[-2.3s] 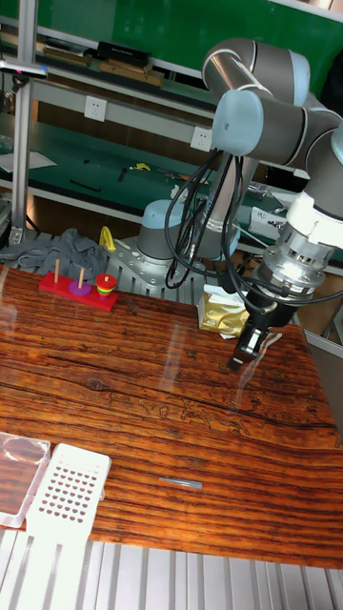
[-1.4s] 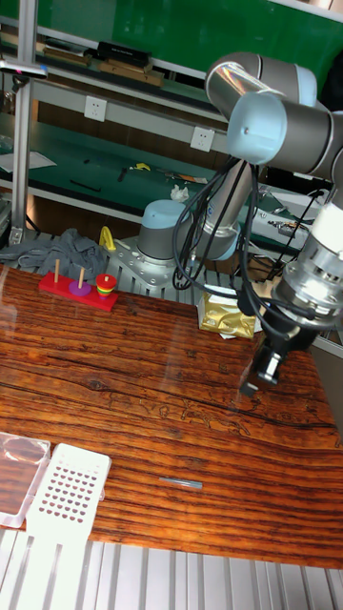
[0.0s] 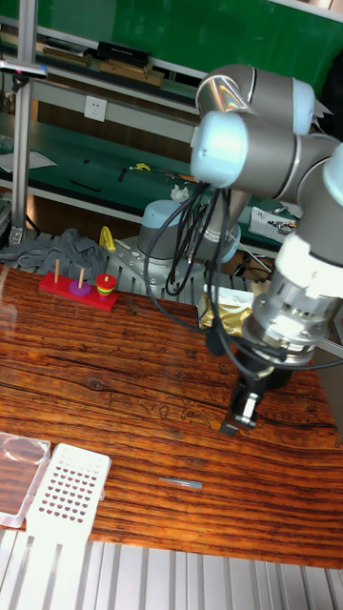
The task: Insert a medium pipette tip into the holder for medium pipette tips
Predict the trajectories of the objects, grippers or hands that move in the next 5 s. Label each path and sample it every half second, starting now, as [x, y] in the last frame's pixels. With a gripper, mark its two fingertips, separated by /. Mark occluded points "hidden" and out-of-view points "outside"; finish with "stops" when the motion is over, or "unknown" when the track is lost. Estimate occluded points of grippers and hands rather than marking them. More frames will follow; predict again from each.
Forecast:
black two-finger gripper: [227, 433]/[228, 427] [224, 438]/[225, 432] [220, 443]/[221, 437] [216, 447]/[218, 441] [213, 447]/[215, 440] [211, 448]/[213, 442] [213, 458]/[214, 452] [208, 467]/[209, 461] [196, 473]/[197, 468] [188, 478]/[188, 472] [181, 481]/[182, 475]

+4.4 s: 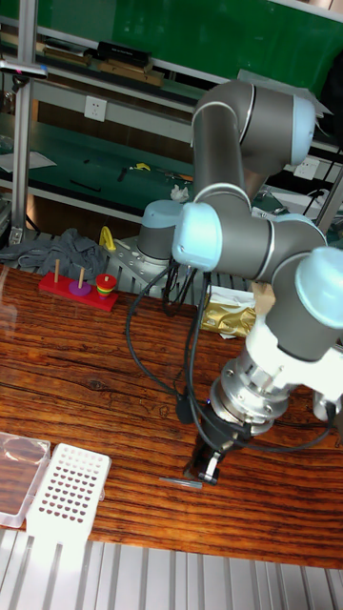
black two-finger gripper: [189, 477]/[190, 472] [182, 480]/[183, 475] [177, 484]/[179, 477] [179, 493]/[181, 478] [183, 500]/[184, 475] [188, 505]/[189, 470] [193, 503]/[196, 470] [195, 501]/[198, 469] [196, 497]/[199, 468] [187, 496]/[189, 466] [175, 493]/[177, 463]

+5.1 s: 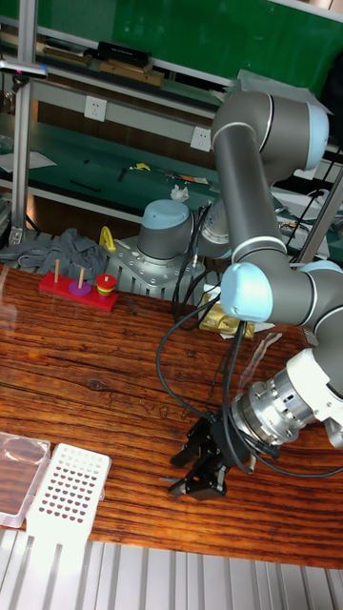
black two-finger gripper: [173, 493]/[175, 463] [170, 490]/[172, 460] [172, 489]/[174, 460] [176, 490]/[178, 461] [180, 491]/[182, 463] [179, 489]/[181, 461] [178, 487]/[180, 460] [180, 487]/[182, 460] [182, 487]/[184, 461] [185, 488]/[187, 461] [187, 488]/[188, 462]

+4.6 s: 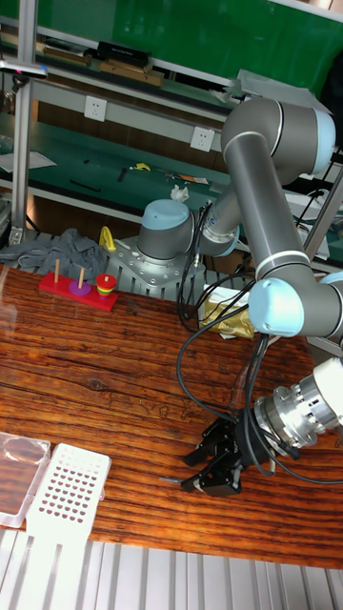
translucent blue pipette tip: [182, 483] [182, 483] [182, 483] [182, 483] [182, 482] [182, 480] [183, 479] [182, 481] [186, 482] [197, 484] [212, 487]
black two-finger gripper: [185, 488]/[187, 462] [187, 488]/[189, 462] [189, 487]/[190, 462] [189, 487]/[190, 465] [189, 486]/[191, 469] [190, 484]/[191, 472] [190, 483]/[191, 476] [191, 486]/[192, 479] [195, 487]/[197, 481] [206, 489]/[207, 482] [221, 490]/[222, 484]

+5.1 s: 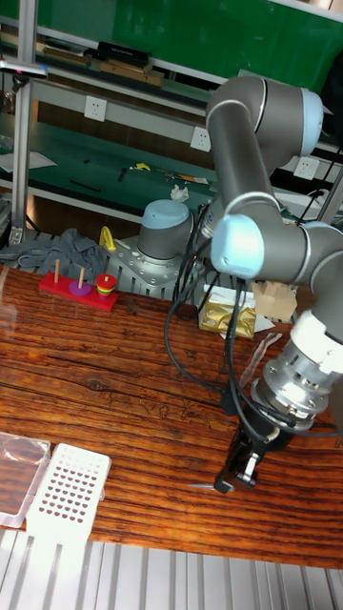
translucent blue pipette tip: [212, 487] [225, 488] [238, 490] [235, 484] [237, 477] [239, 470] [237, 462] [221, 449] [205, 437] [209, 441] [214, 445]
black two-finger gripper: [221, 490]/[222, 484] [233, 492]/[234, 485] [244, 493]/[245, 487] [240, 487]/[243, 481] [241, 480]/[244, 475] [242, 473]/[246, 468] [239, 464]/[244, 460] [223, 452]/[228, 449] [207, 440]/[213, 437] [210, 444]/[216, 441] [214, 449]/[221, 446]

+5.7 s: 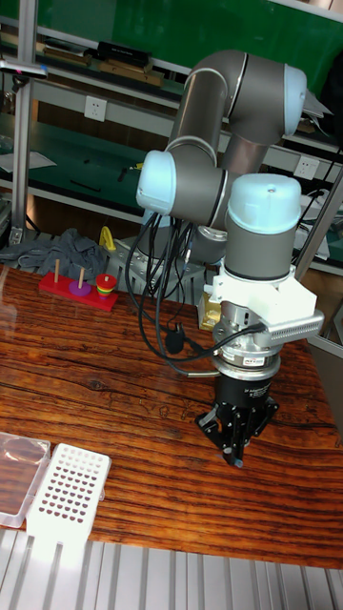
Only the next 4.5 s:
translucent blue pipette tip: [230, 460] [228, 460] [210, 444] [197, 432] [185, 415] [173, 399] [170, 395] [169, 394] [169, 398] [169, 405]
black two-finger gripper: [229, 464]/[237, 461] [227, 463]/[235, 460] [209, 447]/[217, 445] [196, 435]/[204, 433] [184, 419]/[192, 416] [171, 403]/[179, 400] [168, 398]/[176, 397] [167, 397]/[175, 395] [166, 401]/[175, 400] [166, 408]/[175, 408]

